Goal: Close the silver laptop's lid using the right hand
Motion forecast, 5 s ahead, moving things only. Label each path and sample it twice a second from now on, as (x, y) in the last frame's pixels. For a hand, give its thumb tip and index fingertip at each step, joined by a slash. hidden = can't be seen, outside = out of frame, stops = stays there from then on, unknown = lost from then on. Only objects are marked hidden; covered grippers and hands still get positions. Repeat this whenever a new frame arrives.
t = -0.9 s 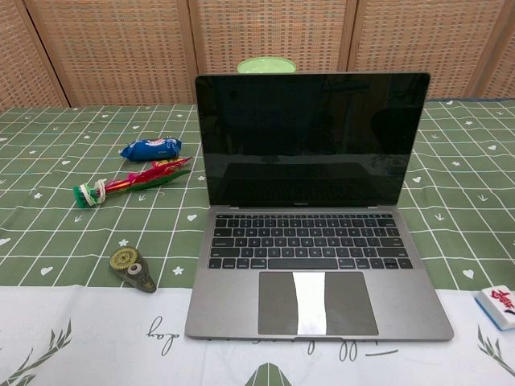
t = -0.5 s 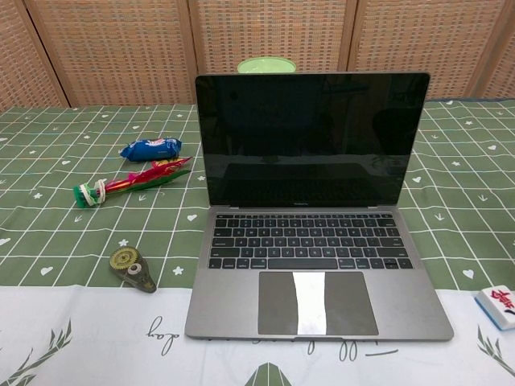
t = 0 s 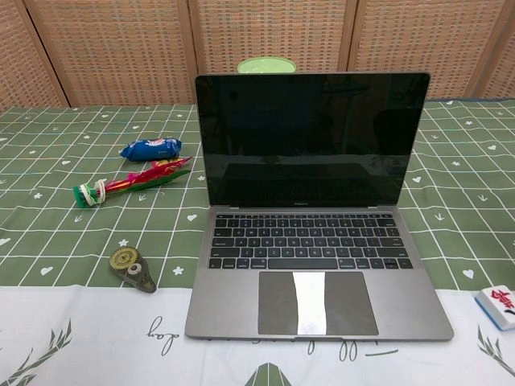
silver laptop: (314, 207) (314, 207) (314, 207) (313, 207) (311, 207) (307, 215) (307, 224) (308, 238) (308, 259) (305, 285) (305, 287)
black right robot hand: outside outside (453, 80)/(435, 41) (426, 90)/(407, 57) (410, 92)/(389, 64) (404, 90)/(383, 64) (401, 88)/(377, 62) (390, 106)/(362, 82) (376, 141)/(345, 122) (367, 196)/(331, 176) (356, 243)/(321, 220)

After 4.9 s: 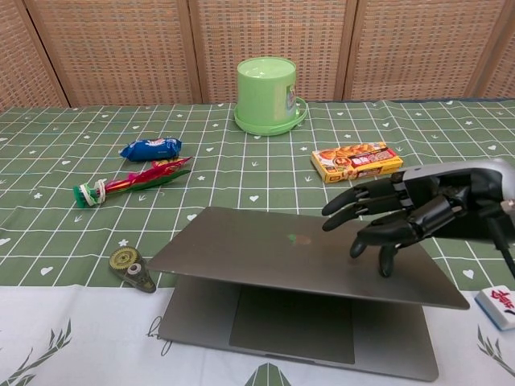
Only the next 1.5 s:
black right robot hand: (358, 235)/(323, 212) (347, 275)/(315, 249) (355, 278)/(323, 252) (363, 259)/(330, 228)

